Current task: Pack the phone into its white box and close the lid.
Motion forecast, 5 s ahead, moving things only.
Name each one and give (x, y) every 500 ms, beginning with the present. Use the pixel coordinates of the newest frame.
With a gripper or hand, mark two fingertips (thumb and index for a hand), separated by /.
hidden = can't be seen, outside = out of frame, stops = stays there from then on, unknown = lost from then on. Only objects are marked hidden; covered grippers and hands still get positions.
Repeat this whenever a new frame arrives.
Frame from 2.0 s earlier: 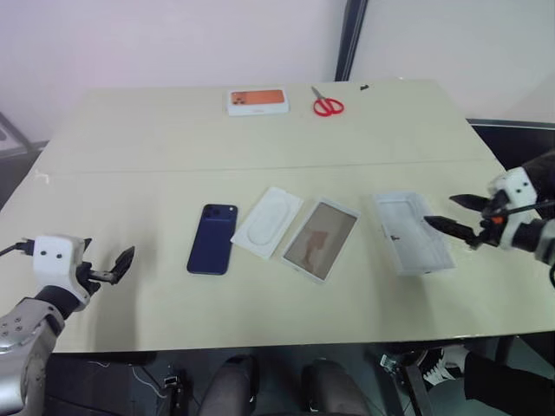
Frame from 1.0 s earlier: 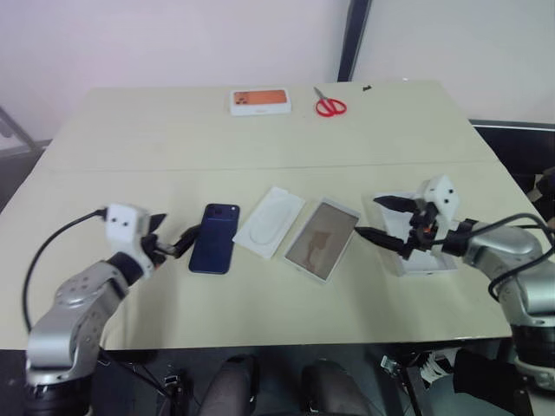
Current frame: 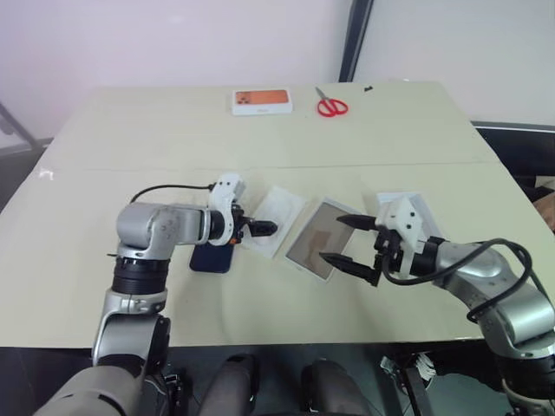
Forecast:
white insert tray: (272, 222) (279, 224) (285, 212) (299, 200) (327, 235) (323, 239) (325, 240) (326, 240) (326, 240) (325, 241) (313, 243)
left gripper: (277, 227)/(269, 232) (266, 225)/(264, 230) (267, 211)/(264, 215) (279, 201)/(277, 204) (306, 229)/(304, 233) (290, 211)/(285, 217) (240, 228)/(258, 258) (240, 238)/(256, 269) (237, 239)/(253, 270) (236, 243)/(251, 276) (236, 244)/(250, 278)
right gripper: (336, 218)/(318, 254) (336, 220)/(318, 256) (339, 224)/(322, 259) (345, 227)/(329, 263) (347, 230)/(330, 264) (339, 219)/(329, 237) (330, 216)/(328, 222) (324, 224)/(320, 240) (318, 235)/(312, 263) (313, 256)/(306, 290) (308, 267)/(304, 289)

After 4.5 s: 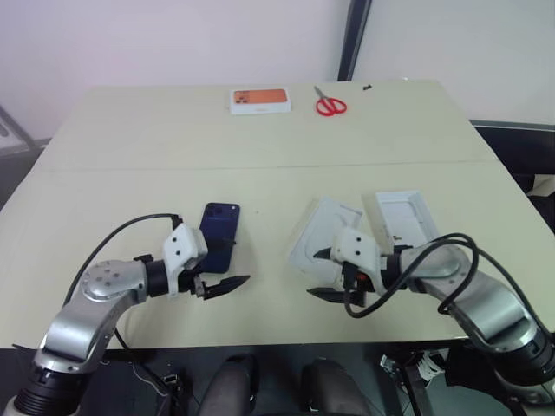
dark blue phone: (213, 238) (213, 238) (213, 238) (213, 238) (213, 238) (213, 238) (213, 238) (211, 236) (211, 236) (212, 231) (230, 224)
white insert tray: (325, 241) (313, 243) (301, 246) (297, 247) stops
white box base: (327, 241) (314, 244) (302, 247) (297, 249) stops
left gripper: (236, 243)/(251, 276) (236, 244)/(250, 278) (235, 246)/(250, 280) (217, 239)/(235, 266) (176, 220)/(203, 233) (197, 229)/(195, 234) (219, 233)/(206, 241) (225, 237)/(216, 244) (214, 238)/(211, 243) (213, 235)/(211, 239) (229, 228)/(227, 233)
right gripper: (313, 256)/(306, 290) (308, 267)/(304, 289) (303, 279)/(301, 288) (293, 269)/(292, 273) (273, 232)/(271, 235) (248, 237)/(246, 242) (233, 243)/(232, 248) (232, 243)/(230, 248) (233, 242)/(232, 247) (251, 229)/(250, 233) (291, 216)/(289, 219)

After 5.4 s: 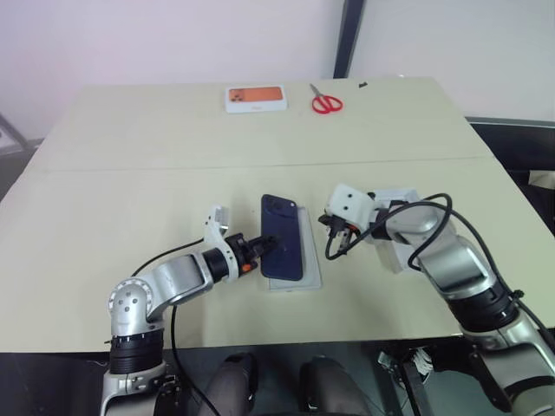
dark blue phone: (281, 237) (285, 244) (286, 247) (284, 247) (286, 247) (289, 247) (292, 248) (291, 248) (291, 248) (292, 248) (307, 246)
white box base: (293, 249) (293, 249) (293, 249) (293, 249) (293, 249) (293, 249) (293, 249) (293, 249) (293, 249) (293, 249) (308, 247)
left gripper: (280, 240)/(277, 245) (291, 239)/(281, 249) (287, 242)/(273, 252) (227, 231)/(237, 237) (211, 248)/(221, 259) (207, 254)/(215, 267) (206, 247)/(214, 260) (215, 248)/(224, 260) (232, 249)/(235, 254) (261, 252)/(261, 255) (282, 250)/(282, 253)
right gripper: (319, 218)/(318, 220) (320, 217)/(319, 220) (323, 217)/(322, 219) (312, 222)/(311, 224) (268, 232)/(267, 235) (262, 237)/(261, 240) (275, 224)/(274, 227) (310, 237)/(309, 240) (325, 237)/(323, 240) (323, 241)/(321, 243) (333, 243)/(332, 246)
human hand: outside outside outside outside outside outside (547, 159)/(533, 154) (550, 181)/(540, 176) (551, 184)/(543, 179) outside outside

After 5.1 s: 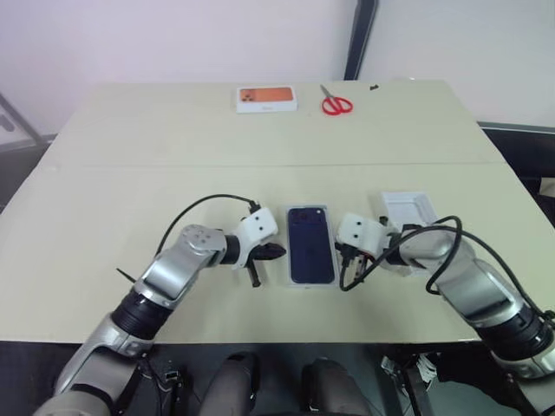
dark blue phone: (310, 245) (333, 246) (343, 246) stops
white box base: (311, 246) (334, 247) (343, 247) stops
white box lid with blue phone picture: (414, 233) (414, 233) (414, 233) (414, 233) (414, 233) (406, 220) (365, 180) (344, 207) (323, 233) (324, 240) (323, 240)
left gripper: (286, 250)/(286, 252) (308, 250)/(308, 252) (317, 250)/(317, 252) (315, 250)/(315, 252) (292, 244)/(292, 247) (281, 254)/(281, 256) (257, 226)/(257, 228) (282, 232)/(282, 234) (307, 238)/(307, 241) (278, 225)/(278, 228) (292, 245)/(292, 248)
right gripper: (336, 244)/(335, 246) (359, 245)/(358, 249) (374, 239)/(371, 245) (387, 221)/(380, 234) (390, 213)/(384, 234) (382, 227)/(378, 228) (357, 186)/(354, 183) (353, 196)/(349, 191) (349, 205)/(344, 199) (370, 213)/(368, 217) (356, 227)/(355, 231)
human hand: outside outside outside outside outside outside (549, 169)/(539, 159) (548, 163)/(535, 158) (547, 157)/(532, 158) outside outside

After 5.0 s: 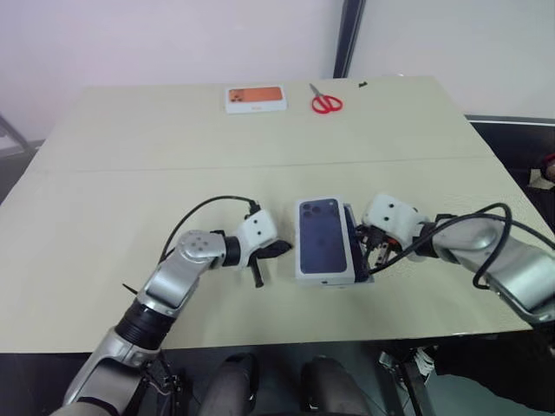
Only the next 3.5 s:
white box lid with blue phone picture: (323, 240) (332, 242) (336, 242) (341, 241) (345, 243) stops
left gripper: (292, 245)/(292, 248) (303, 248)/(303, 250) (308, 248)/(308, 250) (314, 248)/(314, 250) (319, 248)/(319, 250) (319, 240)/(319, 242) (324, 221)/(324, 224) (319, 224)/(319, 227)
right gripper: (356, 227)/(355, 231) (358, 234)/(356, 237) (363, 236)/(362, 239) (369, 237)/(367, 241) (373, 238)/(371, 242) (373, 243)/(371, 247) (365, 260)/(363, 264) (369, 251)/(367, 254)
human hand: outside (548, 161)/(535, 154) outside outside outside outside (552, 166)/(542, 162) (548, 146)/(532, 150)

